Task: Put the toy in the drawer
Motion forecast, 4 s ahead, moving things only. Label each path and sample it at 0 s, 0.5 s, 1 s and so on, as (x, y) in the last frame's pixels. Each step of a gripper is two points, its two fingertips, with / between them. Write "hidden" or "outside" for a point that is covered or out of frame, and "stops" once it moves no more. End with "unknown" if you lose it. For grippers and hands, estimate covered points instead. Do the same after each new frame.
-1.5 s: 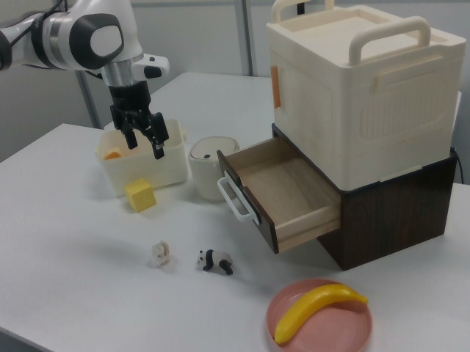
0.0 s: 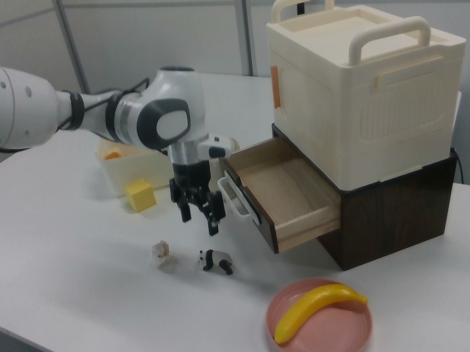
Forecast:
panda toy: (214, 261) (214, 260) (214, 252) (213, 244) (214, 219) (216, 187) (220, 157) (248, 163) (277, 169)
gripper: (215, 233)/(190, 222) (215, 253)/(200, 237) (217, 271)/(207, 260) (212, 263)/(211, 263) (202, 243)/(202, 243) (187, 188)/(187, 188) (218, 175)/(217, 175) (253, 186)/(245, 177) (256, 188)/(237, 168)

